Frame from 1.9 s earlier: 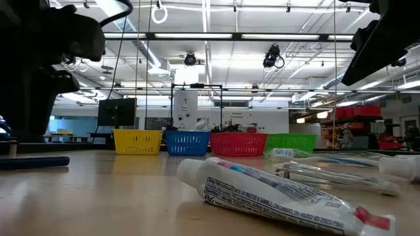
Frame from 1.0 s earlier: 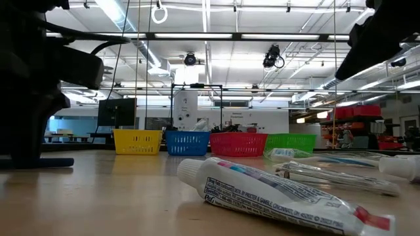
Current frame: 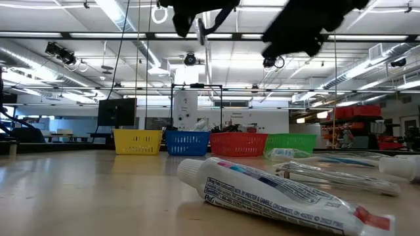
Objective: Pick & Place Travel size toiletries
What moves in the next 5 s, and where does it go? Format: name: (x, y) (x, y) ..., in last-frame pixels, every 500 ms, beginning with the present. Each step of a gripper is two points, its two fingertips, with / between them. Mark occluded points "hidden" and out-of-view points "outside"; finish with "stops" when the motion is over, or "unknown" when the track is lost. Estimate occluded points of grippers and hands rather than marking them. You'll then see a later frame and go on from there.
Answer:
dark blue razor: (214, 22) (219, 11) (220, 13) (224, 16) (251, 34) (276, 61) (283, 111) (281, 126) hidden hidden hidden
robot's left gripper: outside outside outside outside (239, 5)/outside (225, 37)/(231, 29) (219, 56)/(225, 52) (214, 66)/(221, 63) (213, 69)/(220, 68) (200, 57)/(205, 55) (192, 57)/(196, 52)
robot's right gripper: (263, 42)/(264, 56) outside/(230, 15) outside/(227, 5) (230, 1)/(230, 7) (241, 17)/(241, 23) (278, 74)/(280, 75) (285, 120)/(287, 120) (280, 132)/(283, 133) (287, 131)/(293, 130) (306, 98)/(309, 101) (325, 83)/(325, 89)

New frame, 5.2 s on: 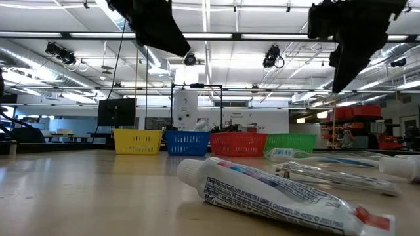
wrapped blue and white toothbrush: (326, 158) (326, 158) (326, 158) (327, 158) (324, 155) (290, 95) (259, 40) (251, 27) (251, 27) (247, 11) (240, 14)
robot's left gripper: (186, 55)/(189, 50) (175, 56)/(178, 52) (171, 51)/(175, 46) (171, 51)/(175, 46) (171, 50)/(175, 46) (174, 62)/(179, 56) (219, 49)/(227, 40) (221, 48)/(229, 38) (225, 40)/(234, 28) (234, 18)/(242, 4) (237, 19)/(243, 9)
robot's right gripper: (338, 86)/(335, 93) (330, 109)/(329, 111) (316, 134)/(314, 133) (313, 164)/(313, 161) (311, 160)/(312, 160) (275, 93)/(275, 95) (239, 19)/(239, 23) (240, 19)/(240, 23) (236, 10)/(235, 14) outside outside

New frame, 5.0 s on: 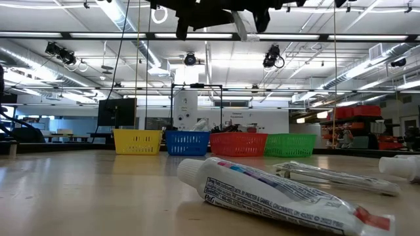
wrapped blue and white toothbrush: (240, 14) (233, 22) (223, 39) (209, 70) (195, 102) (187, 124) (189, 134) stops
robot's left gripper: (237, 19)/(243, 9) (241, 16)/(242, 14) (221, 48)/(222, 47) (187, 103)/(188, 102) (183, 126)/(184, 126) (180, 139)/(182, 138) (180, 133)/(186, 131) (183, 95)/(188, 91) (196, 41)/(191, 28) outside (207, 40)/(196, 18)
robot's right gripper: outside outside/(222, 5) (246, 40)/(248, 49) (261, 58)/(263, 66) (261, 58)/(263, 65) (261, 59)/(263, 66) (265, 63)/(267, 70) (275, 61)/(274, 72) (300, 48)/(295, 64) (319, 72)/(309, 86) (386, 94)/(367, 108)

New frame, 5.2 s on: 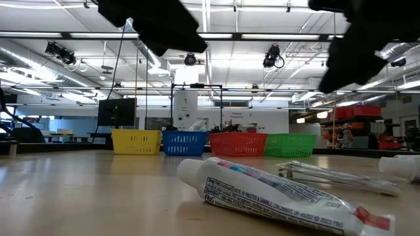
dark toiletry in clear wrapper: (337, 178) (337, 178) (336, 176) (331, 175) (300, 67) (282, 2) hidden hidden hidden hidden (229, 10)
robot's left gripper: (205, 49)/(196, 31) (181, 44)/(177, 32) (183, 46)/(179, 35) (183, 47)/(180, 36) (190, 45)/(194, 33) (222, 30)/(229, 17) outside outside outside outside (245, 36)/(247, 32)
robot's right gripper: (334, 71)/(323, 93) (311, 165)/(306, 169) (313, 183)/(310, 184) (303, 181)/(302, 182) (261, 37)/(262, 43) outside/(261, 0) outside outside outside outside (236, 4)/(238, 15)

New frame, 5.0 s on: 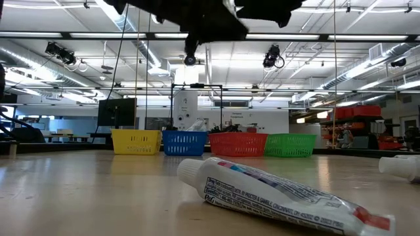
dark toiletry in clear wrapper: (229, 10) (187, 68) (144, 114) (140, 133) (136, 141) hidden hidden hidden hidden hidden hidden
robot's left gripper: (245, 36)/(247, 32) (191, 91)/(193, 90) (137, 131)/(139, 131) (133, 138)/(136, 139) (126, 145)/(130, 146) (149, 115)/(152, 116) (177, 73)/(177, 72) (182, 42)/(179, 37) (183, 32)/(180, 26) stops
robot's right gripper: (236, 4)/(238, 15) (264, 45)/(264, 54) (291, 66)/(290, 75) (302, 69)/(297, 80) (314, 83)/(307, 94) (320, 86)/(313, 97) (358, 90)/(349, 103) (384, 83)/(365, 100) outside/(419, 127) outside outside

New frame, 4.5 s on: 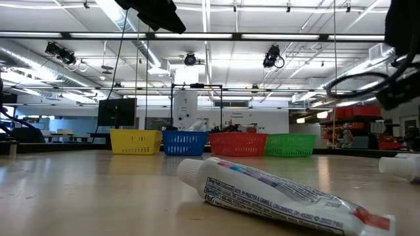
wrapped red and white toothbrush: (414, 160) (415, 160) (402, 161) (399, 161) (399, 161) (400, 161) (350, 113) (276, 43) (261, 32) (257, 30) (254, 30)
robot's left gripper: (184, 31)/(180, 25) (185, 33)/(182, 28) (176, 21)/(174, 18) (150, 29)/(148, 25) (154, 31)/(153, 26) (158, 26)/(156, 21) (161, 27)/(162, 23) (174, 18)/(173, 9) (241, 40)/(246, 26) (260, 39)/(269, 22) (261, 38)/(263, 35)
robot's right gripper: outside outside (402, 140)/(403, 140) (398, 135)/(397, 137) (405, 165)/(402, 165) (401, 170)/(400, 170) (339, 127)/(339, 127) (259, 17)/(259, 19) (248, 20)/(247, 22) (246, 13)/(246, 14) (244, 13)/(244, 15)

